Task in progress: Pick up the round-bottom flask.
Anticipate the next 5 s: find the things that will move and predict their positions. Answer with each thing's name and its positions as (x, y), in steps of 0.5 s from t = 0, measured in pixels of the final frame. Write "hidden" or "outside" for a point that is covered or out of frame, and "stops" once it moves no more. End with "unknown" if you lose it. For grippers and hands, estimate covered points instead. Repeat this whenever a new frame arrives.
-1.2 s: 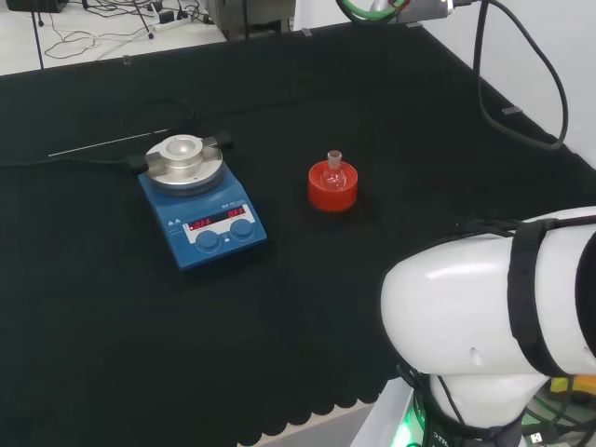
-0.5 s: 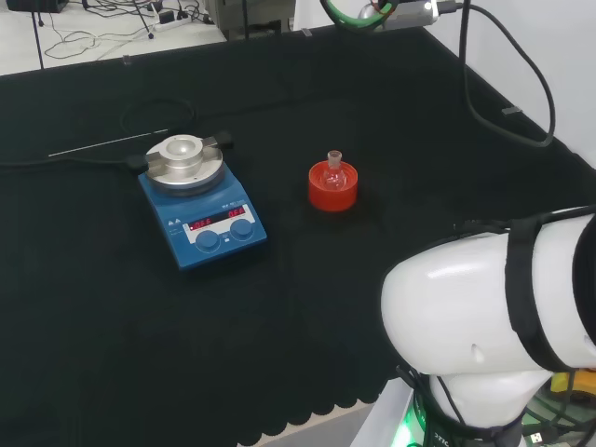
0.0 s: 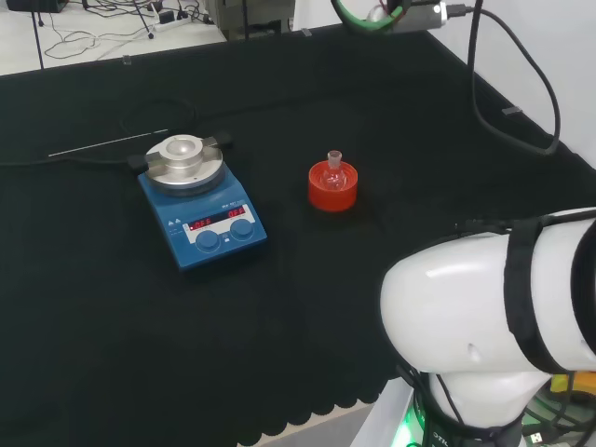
robot's hand: outside outside (359, 24) (371, 67) (371, 95) (360, 120) (348, 138) (342, 146) (340, 152) (336, 153) (335, 157)

